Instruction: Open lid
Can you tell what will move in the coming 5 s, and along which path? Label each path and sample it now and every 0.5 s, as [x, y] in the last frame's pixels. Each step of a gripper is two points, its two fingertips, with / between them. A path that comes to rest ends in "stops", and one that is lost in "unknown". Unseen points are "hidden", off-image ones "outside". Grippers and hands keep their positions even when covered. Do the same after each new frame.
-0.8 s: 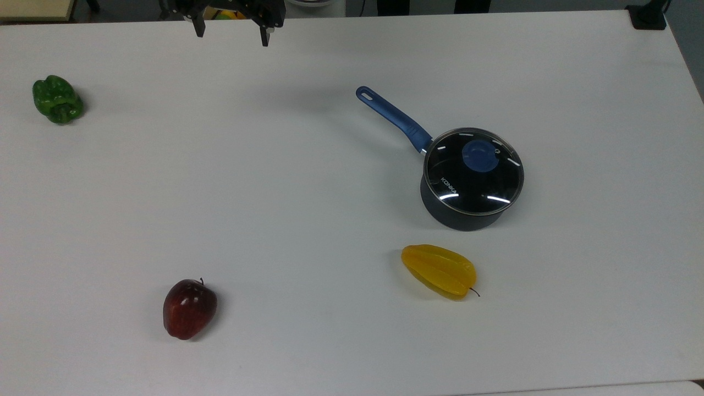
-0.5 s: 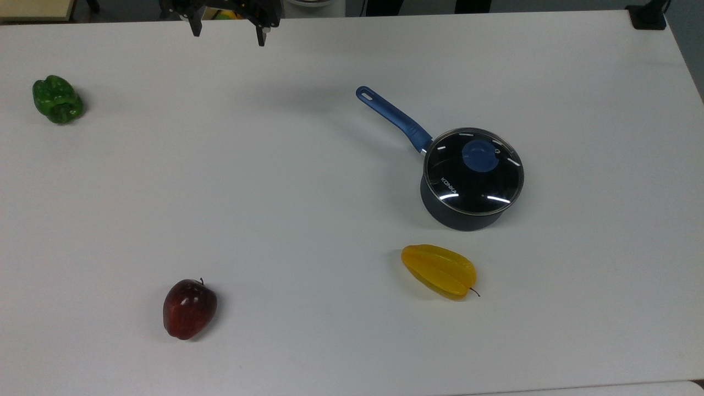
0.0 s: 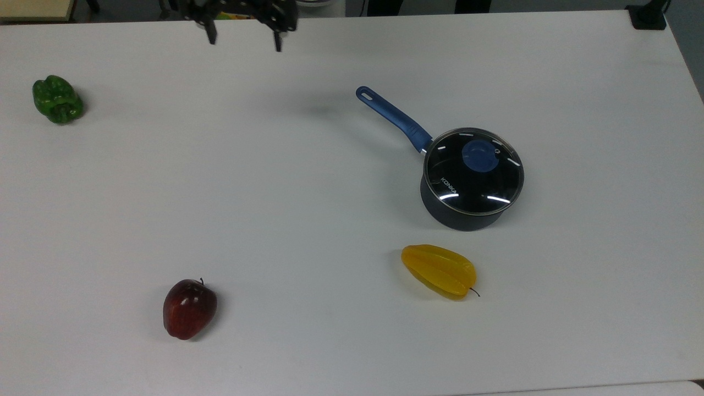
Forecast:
glass lid with blue knob: [474, 172] [474, 172] [474, 172] [474, 172] [474, 172] [474, 172] [475, 172] [476, 169] [448, 158] [351, 160] [269, 175]
gripper: [220, 43]/[278, 49] [335, 78]/[396, 74] [435, 114]/[491, 104] [452, 152]/[504, 143] [456, 160]/[506, 151] [460, 163]/[501, 156] [463, 163]/[501, 157] [467, 164]/[498, 158] [453, 138]/[487, 135] [329, 145]/[364, 149] [247, 163]/[278, 171]

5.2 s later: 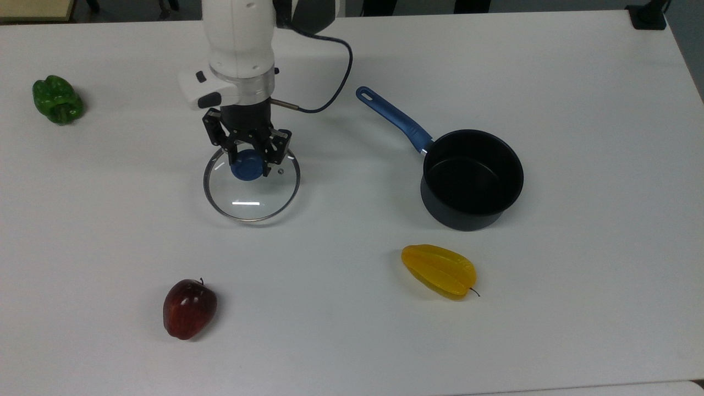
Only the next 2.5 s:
gripper: [237, 167]/[266, 176] [229, 176]/[257, 186] [219, 177]/[263, 191] [216, 156]/[266, 169] [241, 67]/[298, 77] [244, 8]/[303, 17]

